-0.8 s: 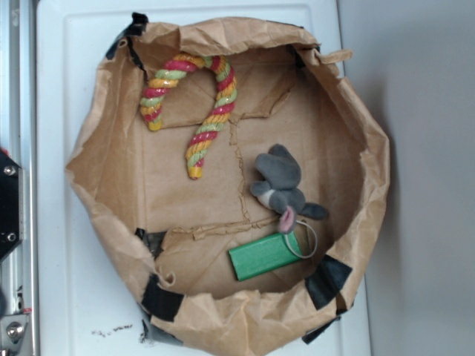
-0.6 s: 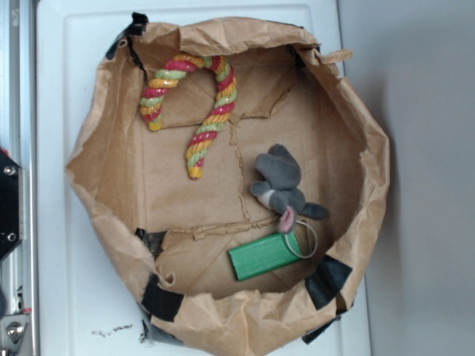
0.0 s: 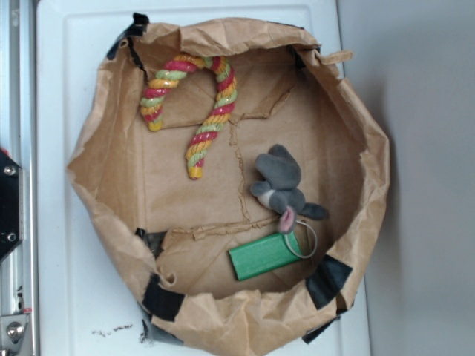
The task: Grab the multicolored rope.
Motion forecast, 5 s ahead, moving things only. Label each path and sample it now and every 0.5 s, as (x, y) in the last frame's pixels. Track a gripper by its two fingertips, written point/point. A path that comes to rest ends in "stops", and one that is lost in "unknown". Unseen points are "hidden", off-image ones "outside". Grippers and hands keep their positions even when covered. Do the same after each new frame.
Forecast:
robot's right gripper: outside outside (24, 181)/(48, 288) (132, 190)/(180, 268) (196, 182)/(246, 244) (227, 181)/(277, 233) (228, 181)/(278, 233) (225, 173)/(277, 222) (223, 161)/(275, 205) (238, 147)/(290, 188) (250, 152)/(302, 190)

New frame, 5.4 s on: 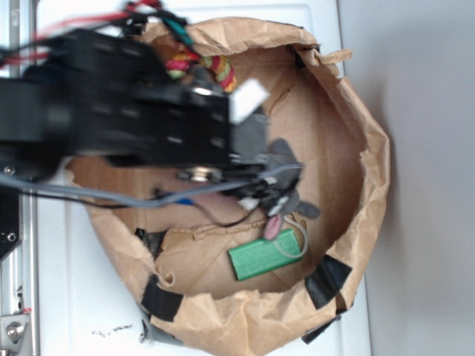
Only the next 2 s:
multicolored twisted rope: (193, 104) (193, 104) (193, 102) (200, 103) (204, 107)
gray plush bunny: (279, 185) (283, 182) (285, 180) (291, 177) (292, 177)
robot's right gripper: (204, 159)/(256, 202) (181, 150)/(236, 198) (198, 147)/(246, 190) (215, 148)/(259, 186) (226, 167)/(250, 188)

